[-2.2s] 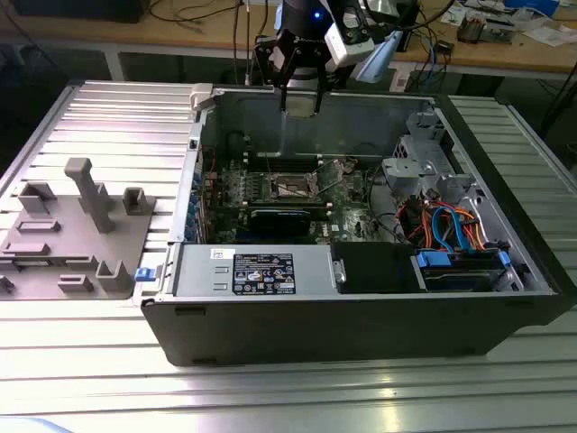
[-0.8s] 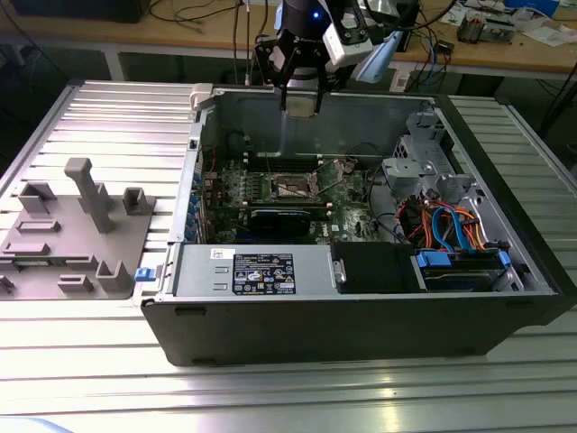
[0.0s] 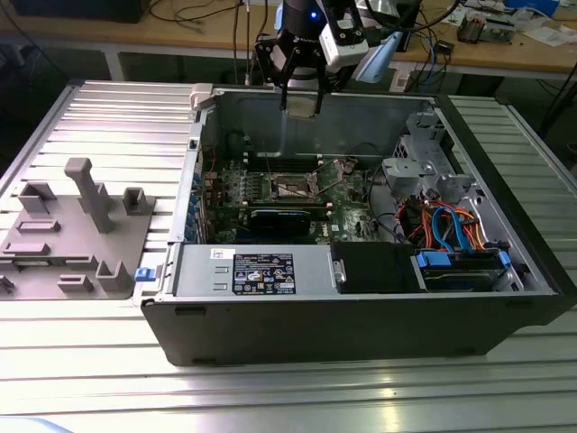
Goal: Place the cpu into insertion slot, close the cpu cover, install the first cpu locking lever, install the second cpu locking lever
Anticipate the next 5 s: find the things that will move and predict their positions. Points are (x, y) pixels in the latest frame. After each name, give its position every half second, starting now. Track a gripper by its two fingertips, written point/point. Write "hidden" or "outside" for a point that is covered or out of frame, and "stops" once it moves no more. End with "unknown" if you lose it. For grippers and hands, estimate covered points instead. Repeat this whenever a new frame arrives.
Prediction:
silver square CPU: (300, 107) (300, 108) (300, 109) (300, 110) (300, 112) (300, 114) (300, 117) (300, 121) (300, 124) (300, 126) (300, 129)
black two-finger gripper: (283, 109)/(317, 114) (283, 109)/(317, 114) (283, 110)/(317, 115) (284, 111)/(317, 117) (284, 112)/(317, 119) (284, 114)/(316, 121) (284, 116)/(316, 124) (284, 120)/(316, 129) (284, 123)/(316, 132) (284, 124)/(316, 134) (284, 126)/(315, 137)

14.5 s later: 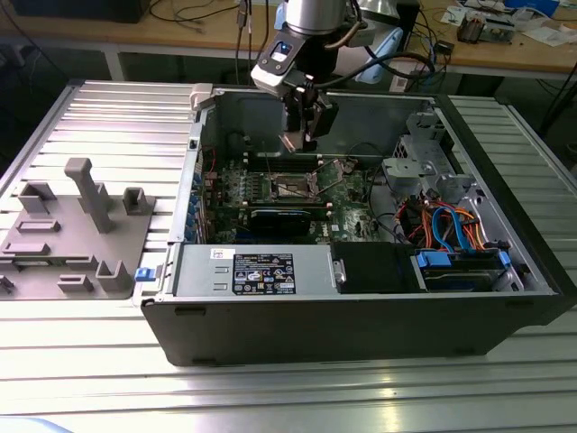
silver square CPU: (298, 140) (298, 142) (298, 144) (298, 145) (298, 147) (298, 149) (298, 151) (298, 152) (298, 155) stops
black two-finger gripper: (289, 132)/(307, 151) (290, 134)/(307, 153) (291, 135)/(307, 154) (291, 137)/(307, 156) (291, 139)/(306, 158) (292, 141)/(305, 160) (292, 143)/(305, 162) (293, 144)/(305, 163) (293, 146)/(304, 165) stops

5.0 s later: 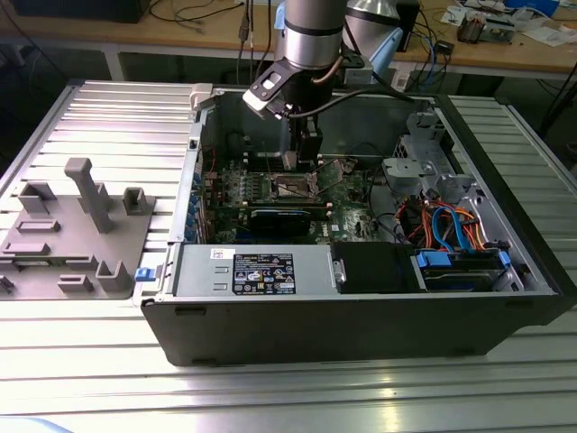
silver square CPU: (298, 159) (298, 159) (297, 161) (297, 163) (297, 166) (296, 168) (296, 170) (296, 172) (296, 174) stops
black two-finger gripper: (294, 151)/(303, 170) (294, 151)/(303, 170) (294, 153)/(302, 172) (294, 155)/(302, 174) (294, 157)/(301, 176) (294, 160)/(301, 179) (294, 162)/(300, 181) (294, 164)/(300, 183) (294, 166)/(300, 185) stops

